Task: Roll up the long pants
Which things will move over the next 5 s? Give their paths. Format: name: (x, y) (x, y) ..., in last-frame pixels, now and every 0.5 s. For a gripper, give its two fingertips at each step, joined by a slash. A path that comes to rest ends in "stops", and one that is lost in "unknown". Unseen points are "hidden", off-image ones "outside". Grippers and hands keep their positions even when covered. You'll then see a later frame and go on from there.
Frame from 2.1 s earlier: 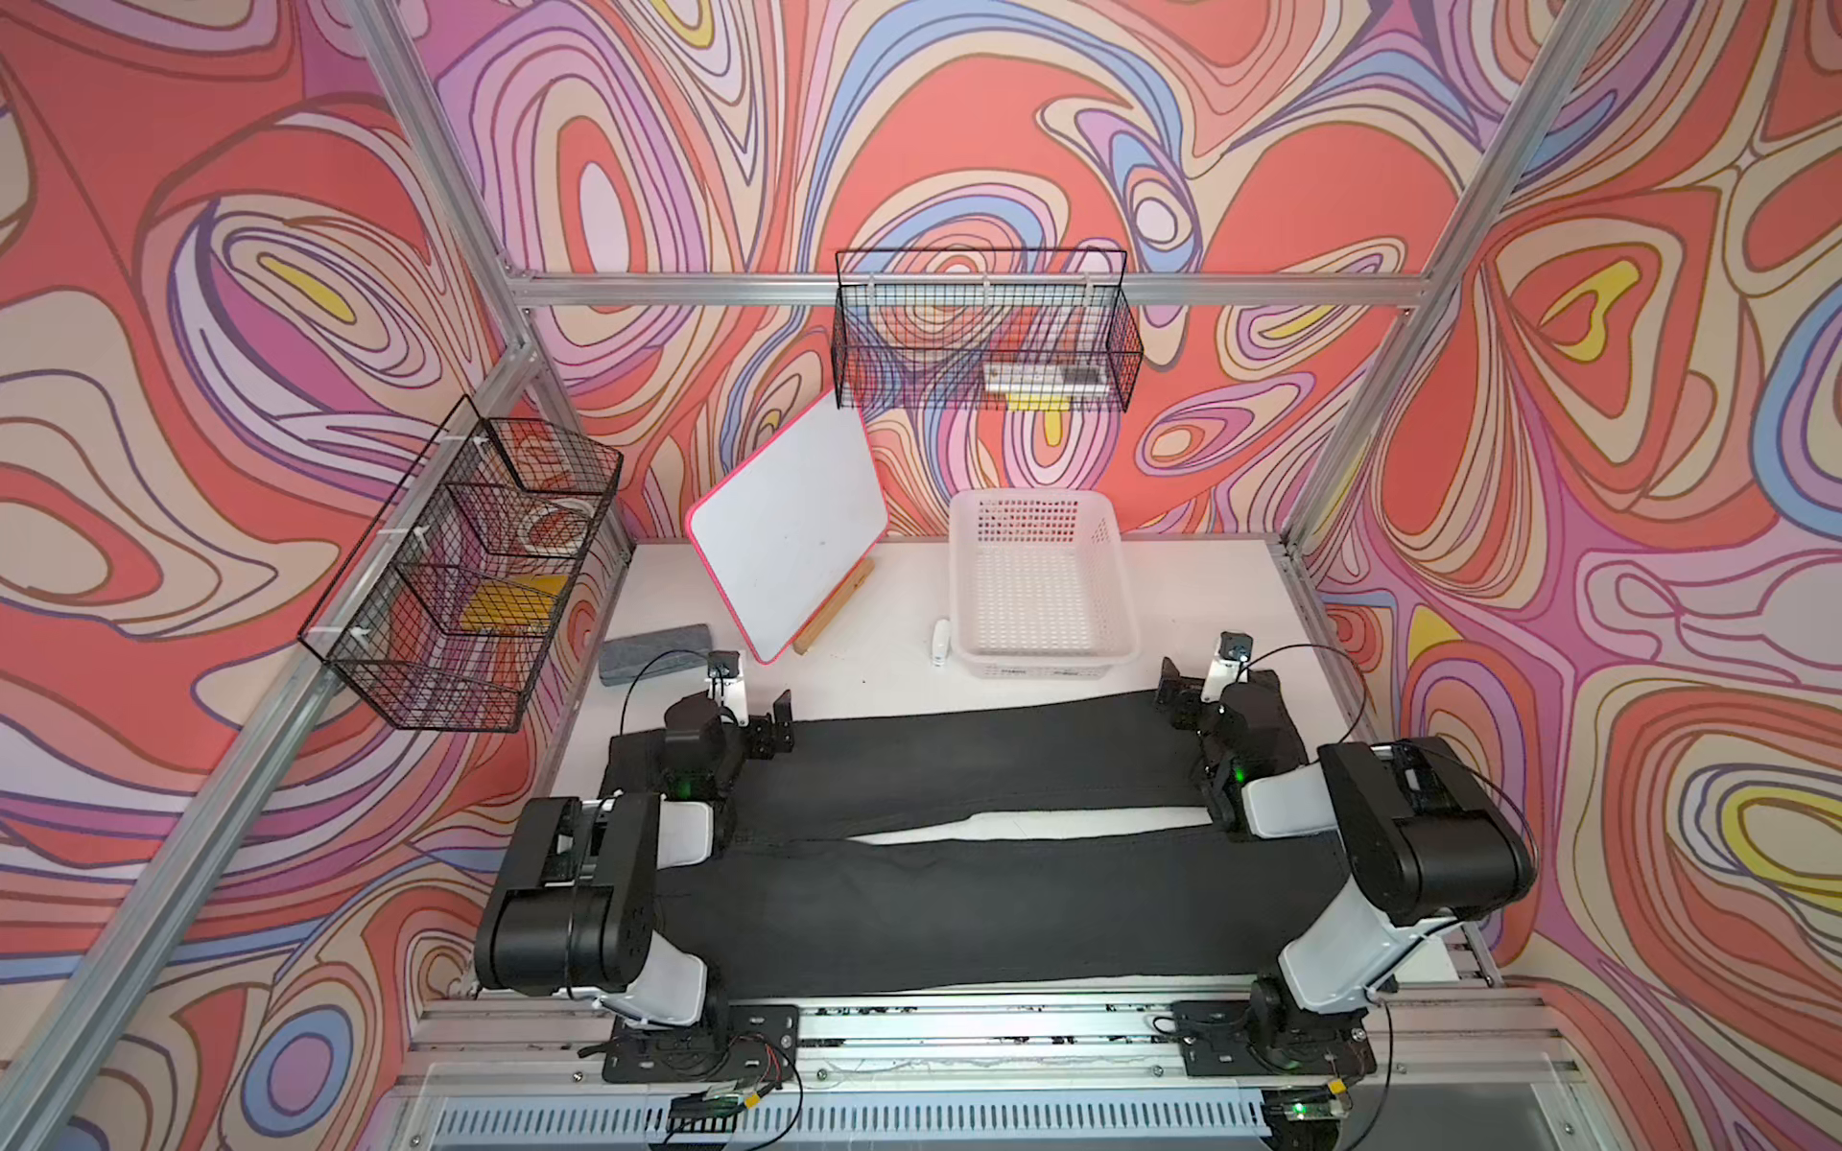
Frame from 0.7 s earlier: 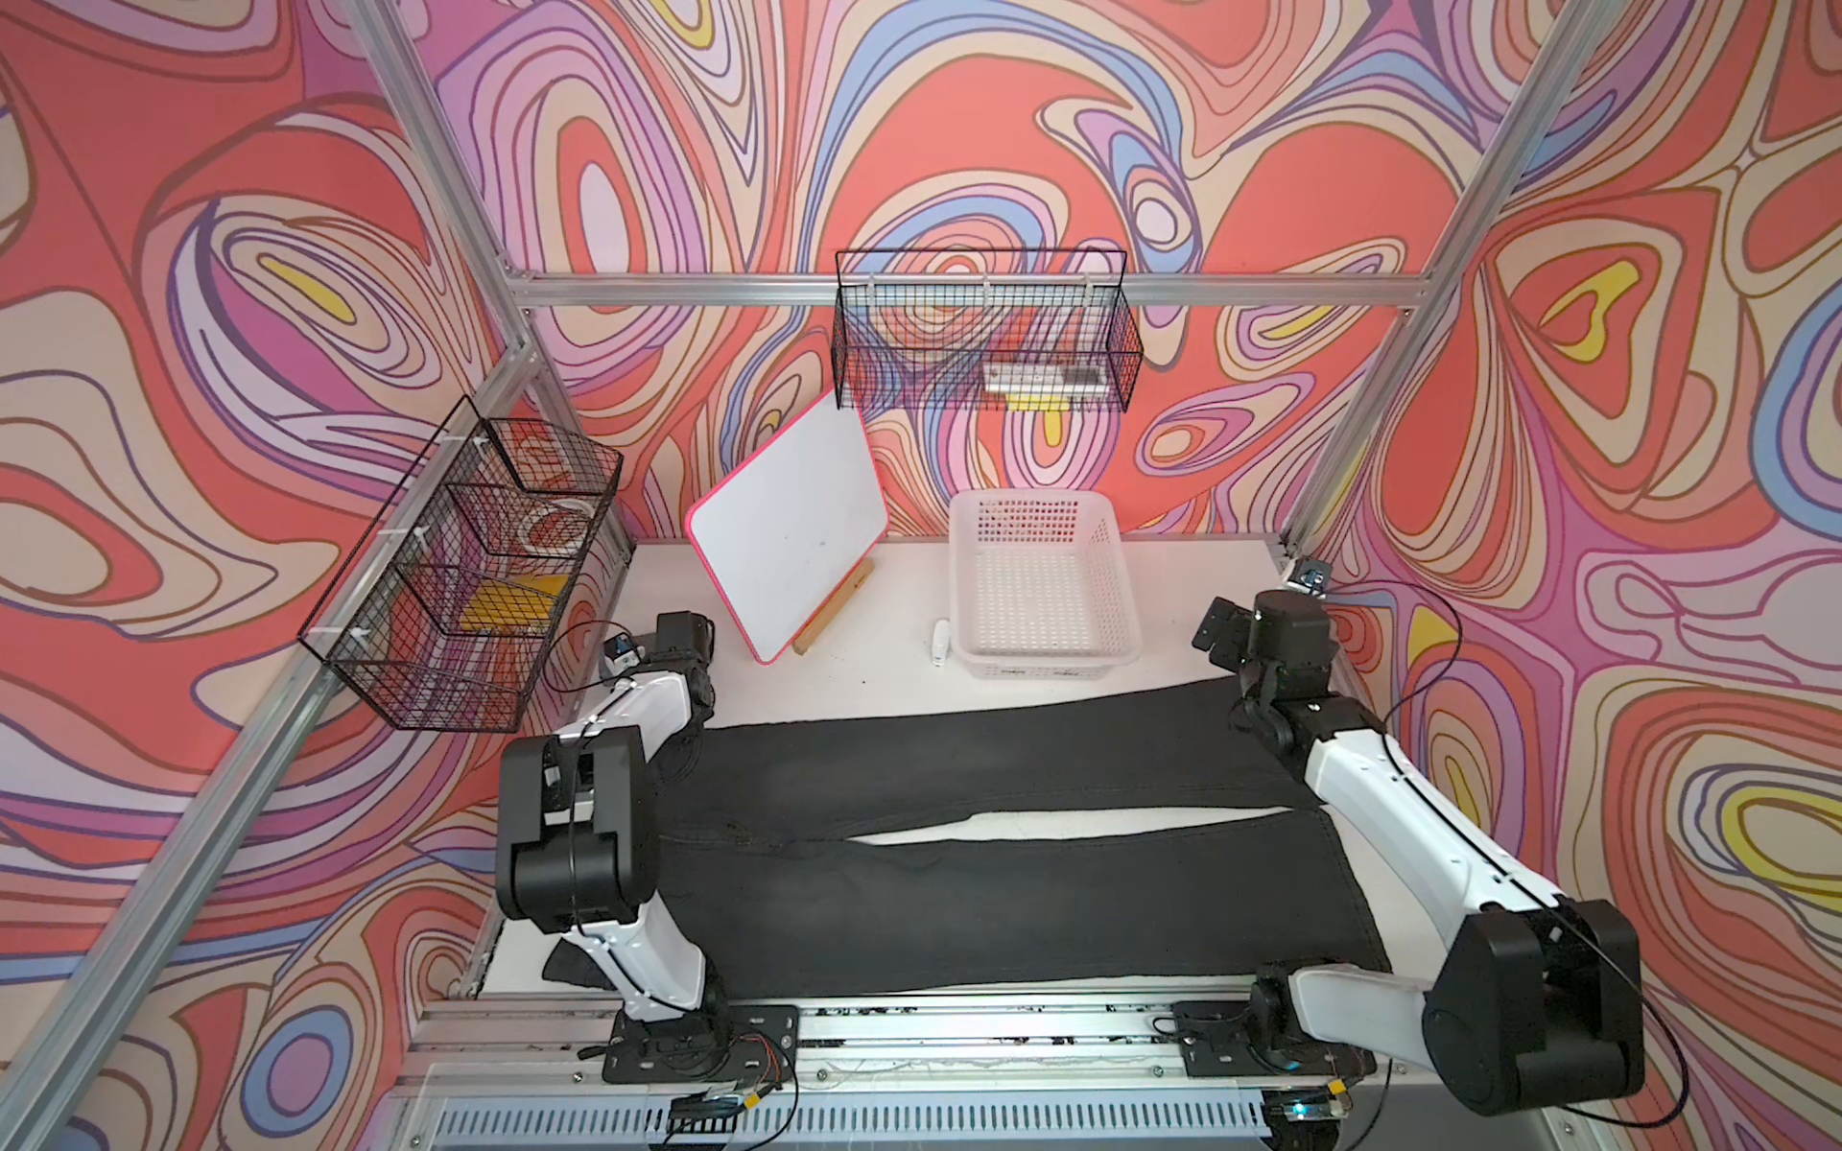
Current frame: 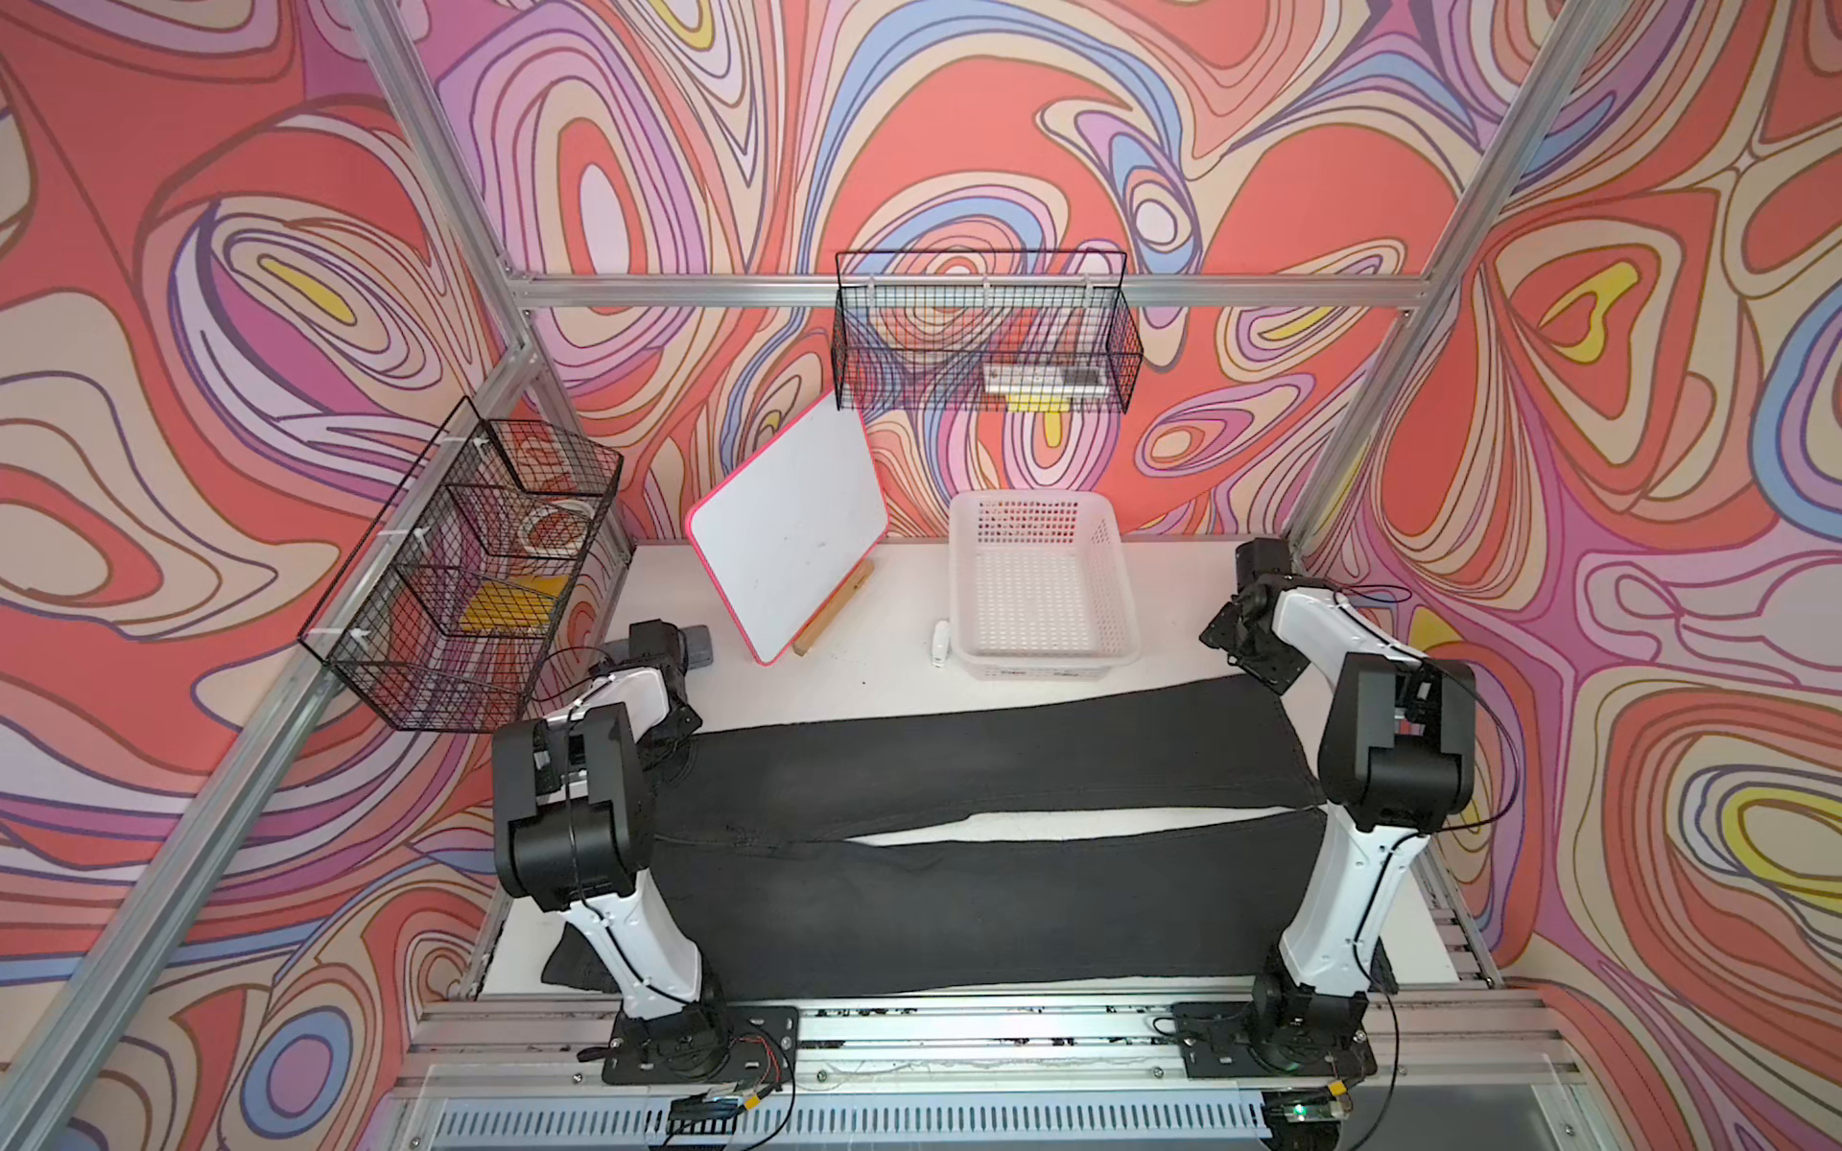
long black pants: (970, 846) (970, 846) (962, 815) (968, 811) (995, 858) (1001, 884) (1001, 886) (1001, 886) (1000, 867) (993, 768) (987, 763)
robot's left gripper: (647, 753)/(658, 744) (653, 748)/(654, 747) (648, 676)/(649, 675) (632, 727)/(633, 726) (622, 760)/(624, 758) (624, 820)/(625, 818) (609, 823)/(615, 814) (720, 798)/(721, 797) (741, 845)/(742, 844) (757, 761)/(758, 760) (709, 755)/(722, 744)
robot's right gripper: (1224, 644)/(1274, 679) (1255, 682)/(1257, 684) (1317, 578)/(1319, 580) (1339, 693)/(1341, 696) (1427, 820)/(1429, 824) (1432, 883)/(1439, 897) (1416, 834)/(1442, 876) (1281, 830)/(1306, 853) (1257, 865)/(1276, 888) (1224, 721)/(1242, 742) (1048, 670)/(1078, 674)

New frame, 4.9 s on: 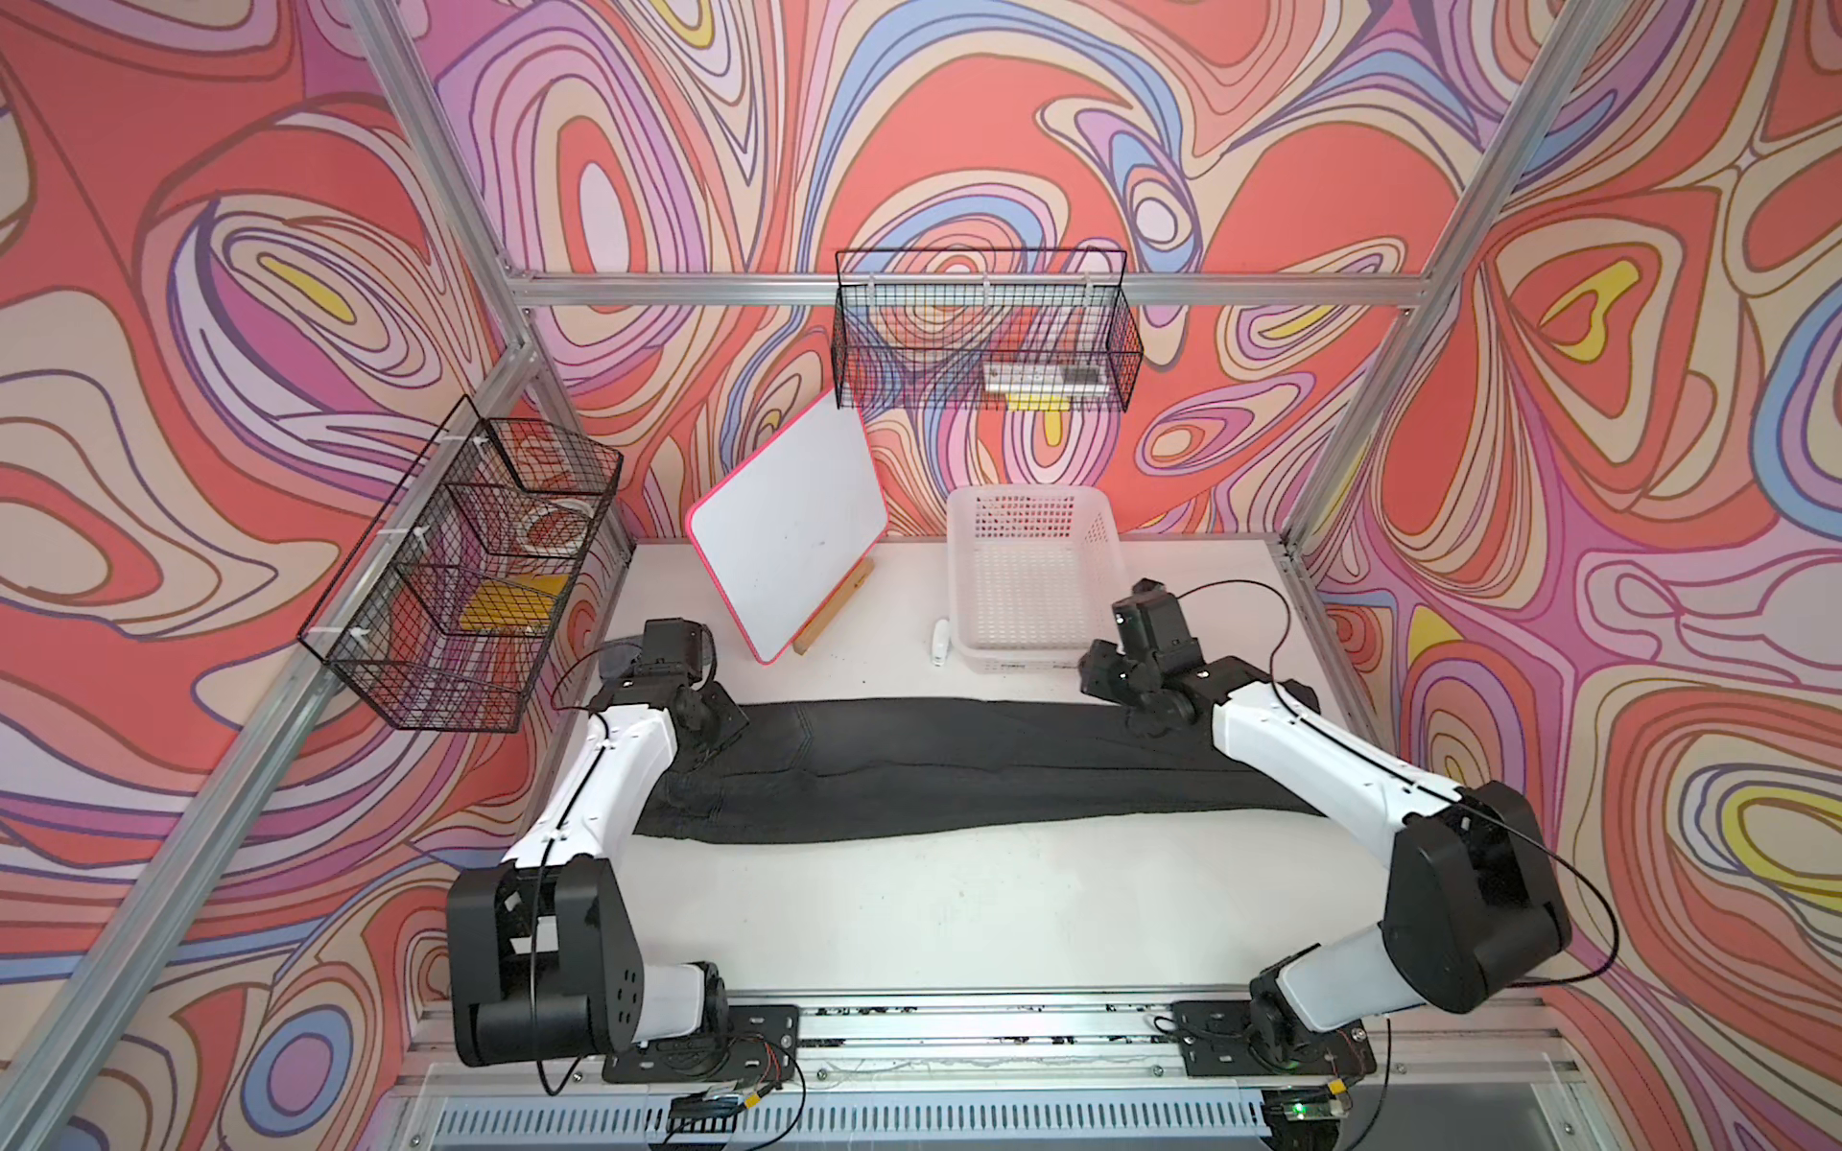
long black pants: (987, 763) (987, 763) (987, 763) (987, 763) (986, 768) (983, 781) (981, 786) (981, 786) (980, 790) stops
robot's left gripper: (713, 745)/(726, 734) (681, 773)/(710, 746) (689, 836)/(722, 789) (679, 822)/(700, 788) (682, 794)/(683, 794) (667, 772)/(670, 769) (685, 854)/(702, 827) (682, 747)/(695, 729) (708, 792)/(715, 783) (702, 757)/(713, 745) (744, 829)/(757, 818)
robot's right gripper: (1083, 664)/(1111, 672) (866, 755)/(900, 724) (872, 802)/(901, 759) (884, 784)/(898, 761) (884, 784)/(885, 782) (877, 794)/(878, 792) (883, 853)/(894, 827) (870, 803)/(881, 782) (867, 852)/(870, 848) (913, 788)/(938, 771) (1171, 694)/(1199, 711)

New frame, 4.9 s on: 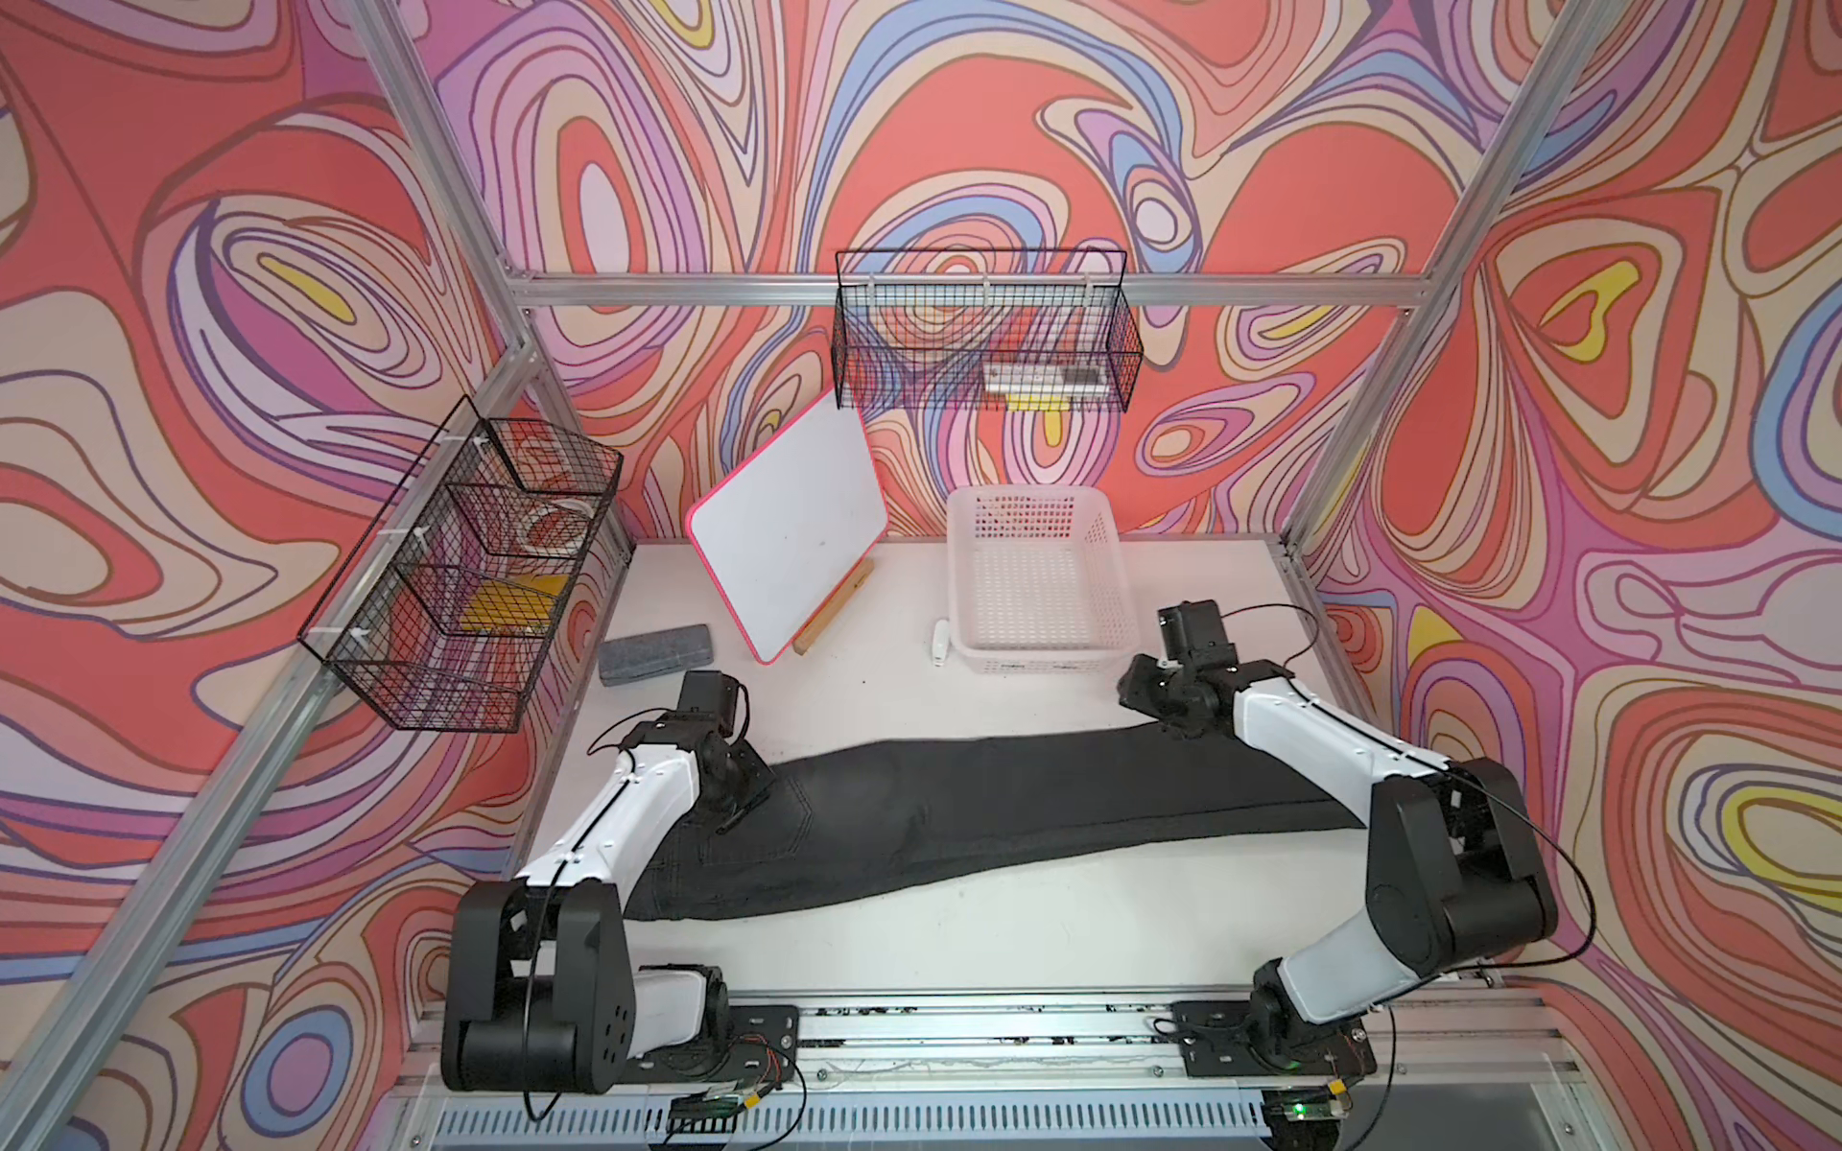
long black pants: (973, 803) (978, 791) (984, 779) (984, 774) (984, 774) (984, 776) (996, 757) (917, 761) (846, 768) (783, 779) (772, 788)
robot's left gripper: (744, 809)/(756, 798) (736, 845)/(748, 833) (724, 813)/(734, 802) (701, 782)/(713, 772) (692, 772)/(706, 761) (695, 773)/(708, 762) (715, 738)/(730, 732) (792, 742)/(813, 739) (681, 756)/(713, 743) (622, 761)/(654, 735) (629, 757)/(657, 731)
robot's right gripper: (1121, 685)/(1150, 697) (1250, 692)/(1278, 717) (1271, 665)/(1305, 689) (1275, 712)/(1319, 738) (1282, 727)/(1330, 752) (1290, 733)/(1292, 735) (1302, 649)/(1306, 652) (1130, 591)/(1135, 592) (801, 676)/(806, 675) (691, 690)/(695, 690) (677, 747)/(740, 740)

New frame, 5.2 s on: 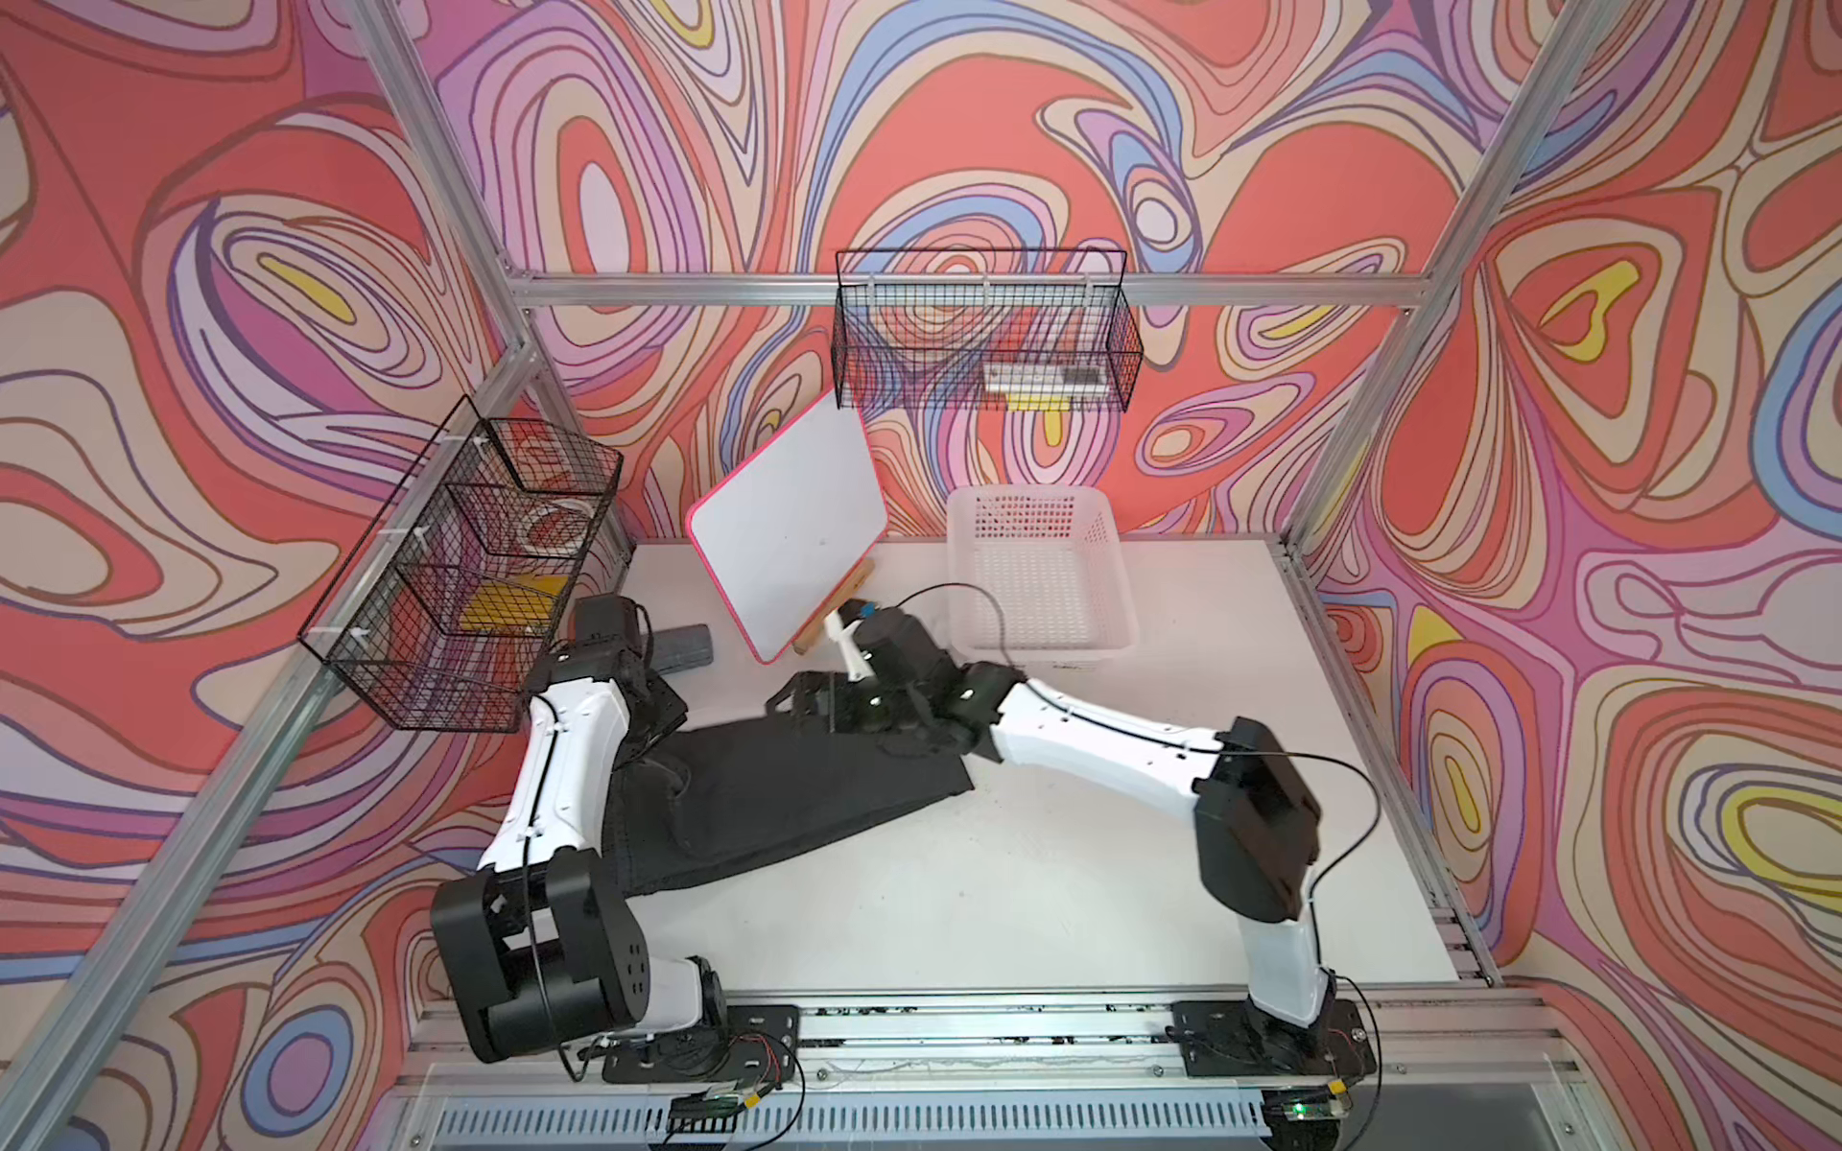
long black pants: (777, 791) (783, 788) (806, 794) (832, 846) (832, 846) (832, 846) (833, 843) (842, 813) (847, 786) stops
robot's left gripper: (634, 748)/(663, 724) (708, 779)/(736, 762) (701, 843)/(726, 821) (708, 833)/(734, 814) (735, 829)/(764, 809) (699, 847)/(727, 816) (696, 860)/(718, 835) (720, 794)/(742, 775) (740, 745)/(769, 721) (873, 773)/(892, 768) (933, 786)/(937, 786)
robot's right gripper: (772, 706)/(831, 707) (855, 719)/(890, 715) (934, 801)/(959, 796) (886, 821)/(917, 808) (852, 805)/(874, 793) (846, 742)/(866, 725) (861, 831)/(863, 830) (902, 819)/(903, 819) (941, 752)/(987, 736) (1006, 821)/(1059, 832) (999, 818)/(1002, 820)

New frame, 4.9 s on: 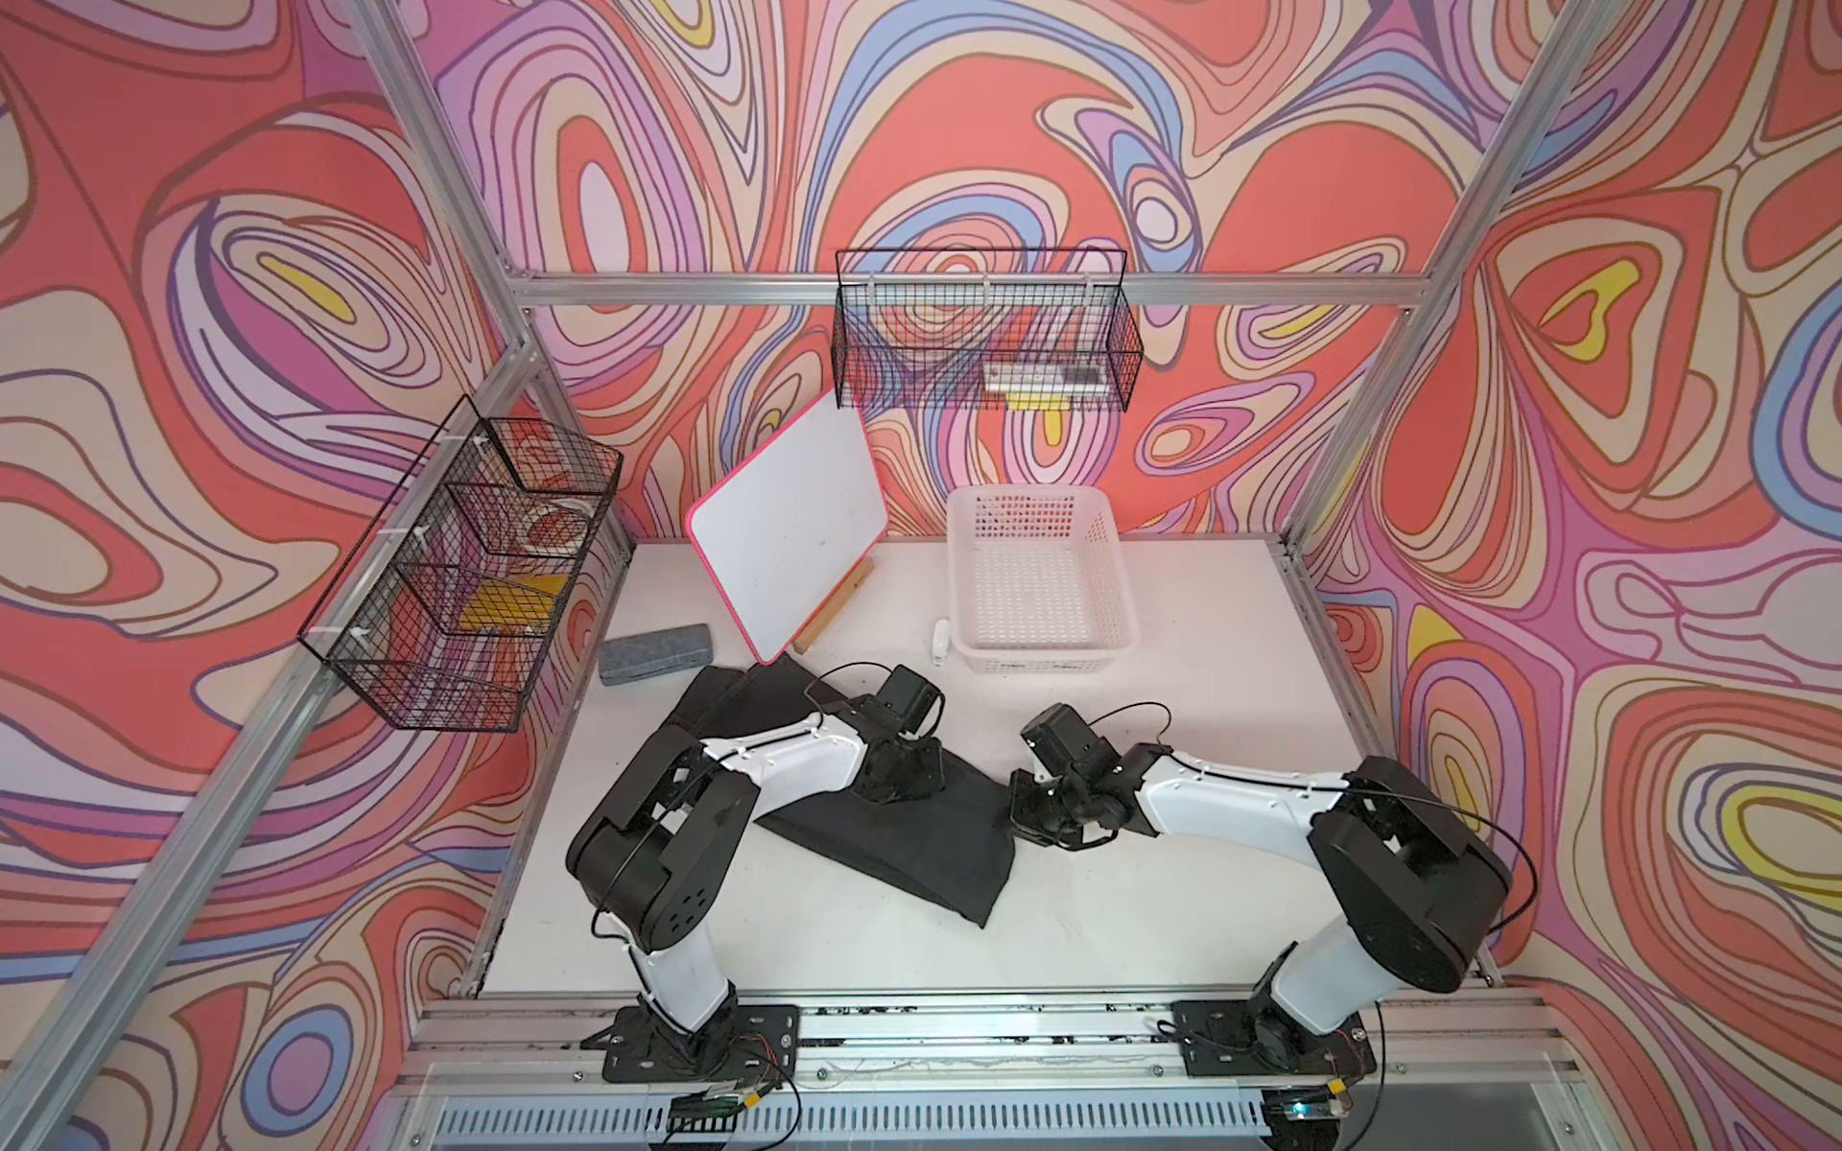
robot's left gripper: (929, 788)/(933, 787) (896, 754)/(934, 754) (935, 814)/(989, 869) (1007, 805)/(1073, 851) (969, 805)/(1038, 836) (979, 827)/(985, 830) (990, 852)/(994, 853) (985, 850)/(989, 849) (971, 861)/(974, 861) (935, 915)/(939, 914) (960, 861)/(963, 860)
robot's right gripper: (998, 825)/(1002, 826) (991, 780)/(994, 783) (1015, 769)/(1018, 772) (1015, 771)/(1018, 774) (1014, 771)/(1016, 775) (1012, 766)/(1015, 770) (1021, 691)/(1059, 717) (1043, 778)/(1051, 780) (981, 788)/(983, 788) (992, 761)/(1004, 760) (992, 847)/(1038, 855)

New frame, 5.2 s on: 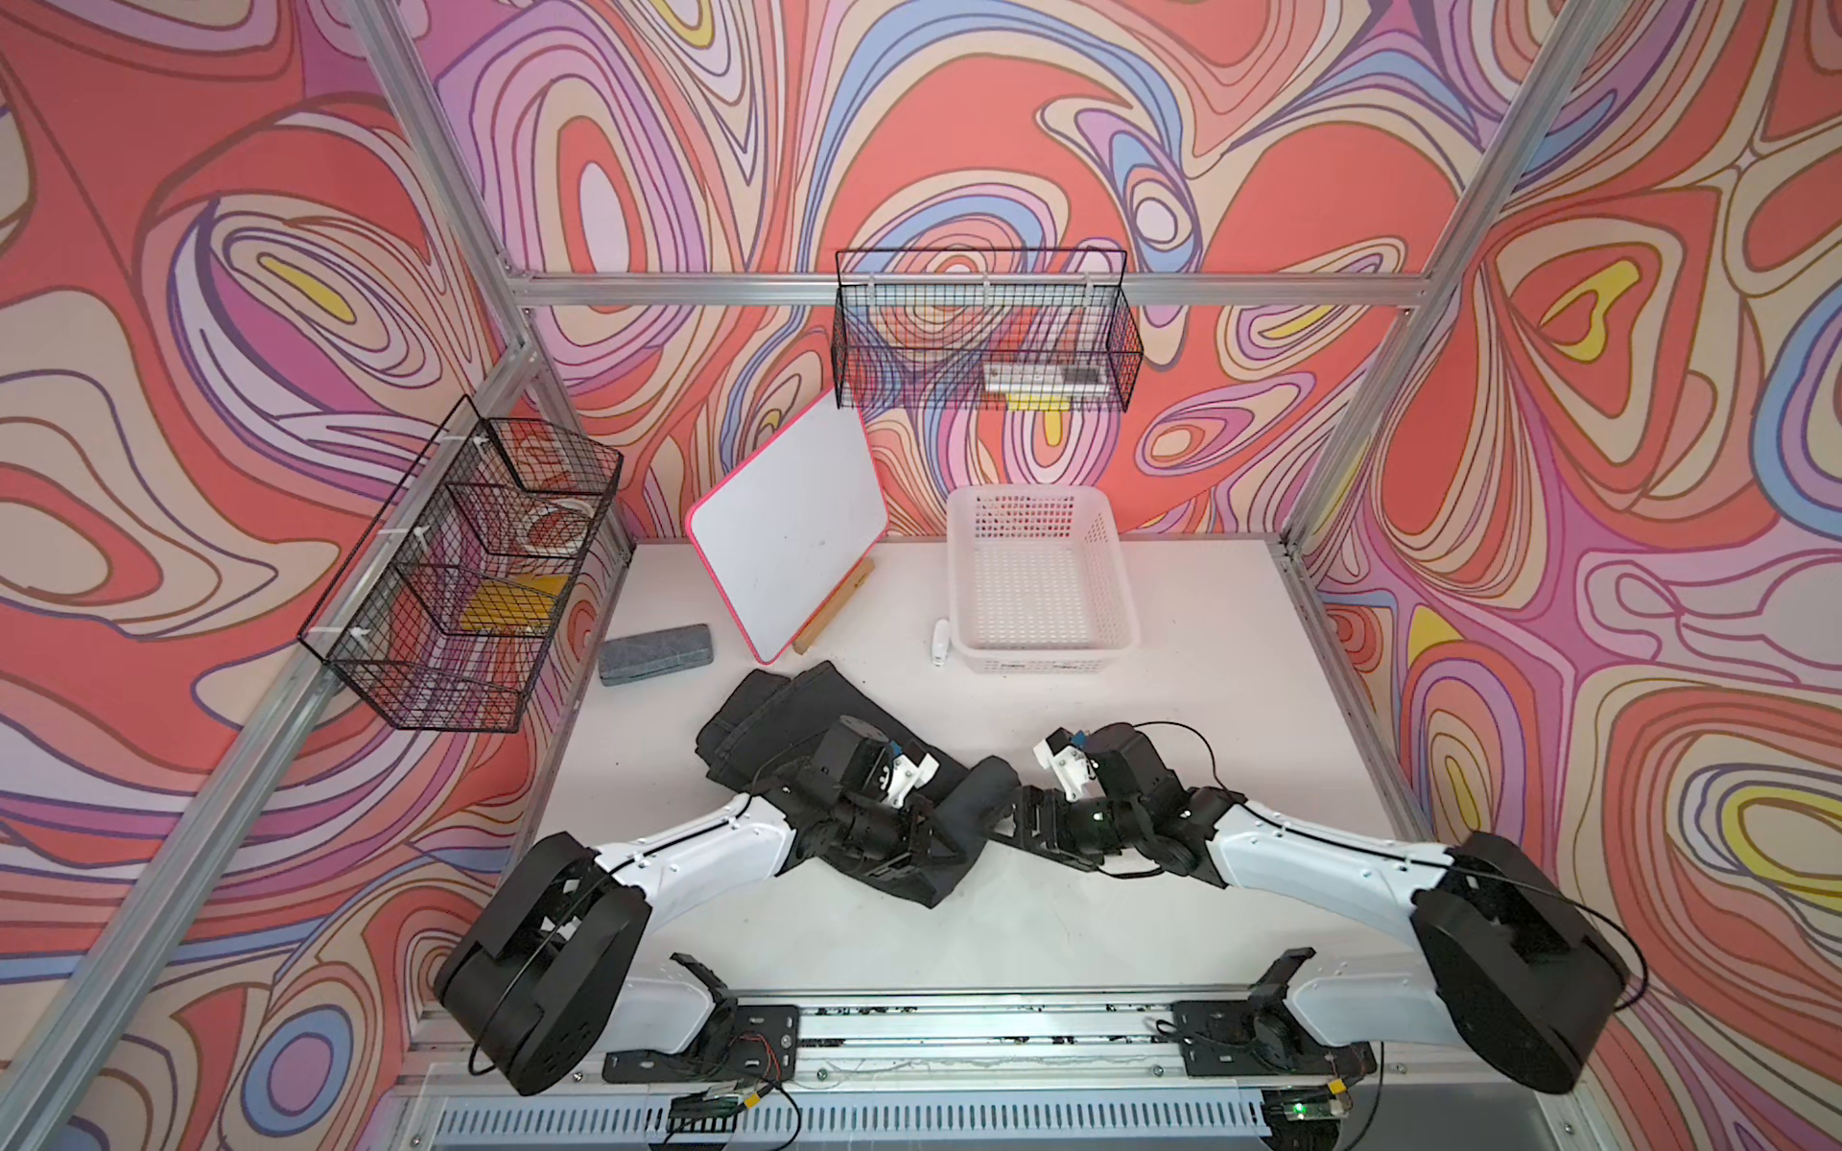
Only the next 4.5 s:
robot's left gripper: (961, 863)/(964, 862) (958, 861)/(961, 860) (943, 865)/(946, 863) (868, 826)/(896, 830) (923, 805)/(978, 868) (951, 806)/(992, 869) (942, 816)/(949, 821) (925, 842)/(931, 841) (956, 843)/(961, 841) (901, 775)/(937, 776)
robot's right gripper: (981, 830)/(1027, 847) (947, 798)/(984, 830) (953, 801)/(962, 809) (990, 791)/(998, 795) (994, 785)/(1003, 788) (990, 786)/(999, 790) (968, 775)/(1004, 793) (982, 764)/(1029, 792) (968, 776)/(1002, 797) (969, 741)/(977, 744)

